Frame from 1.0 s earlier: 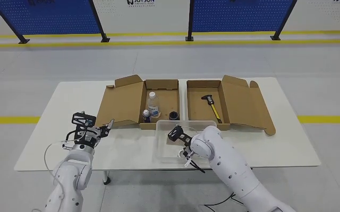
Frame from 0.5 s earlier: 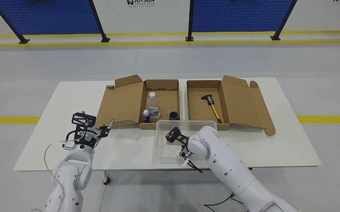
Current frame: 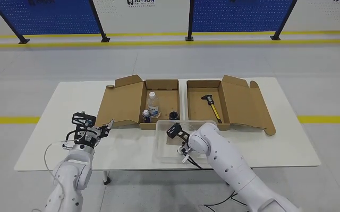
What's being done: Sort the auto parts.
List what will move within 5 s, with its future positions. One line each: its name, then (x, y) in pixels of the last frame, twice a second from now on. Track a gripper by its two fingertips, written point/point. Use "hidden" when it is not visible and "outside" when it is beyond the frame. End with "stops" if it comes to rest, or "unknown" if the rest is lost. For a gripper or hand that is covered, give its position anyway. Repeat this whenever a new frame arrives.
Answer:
white tape roll: (182, 151) (180, 143) (178, 135) (180, 126) (195, 111) (205, 105) (205, 112) stops
robot's right gripper: (185, 148)/(185, 147) (187, 132)/(187, 132) (178, 128)/(179, 128) (179, 129)/(180, 129) (193, 109)/(194, 108) (211, 103)/(212, 103) (206, 112)/(210, 111) (194, 99)/(214, 97) (196, 80)/(220, 82) (204, 85)/(230, 87) (211, 100)/(240, 98)

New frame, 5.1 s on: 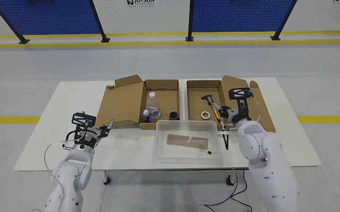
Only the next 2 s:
robot's right gripper: (213, 104)/(243, 102) (219, 115)/(250, 115) (218, 114)/(248, 112) stops

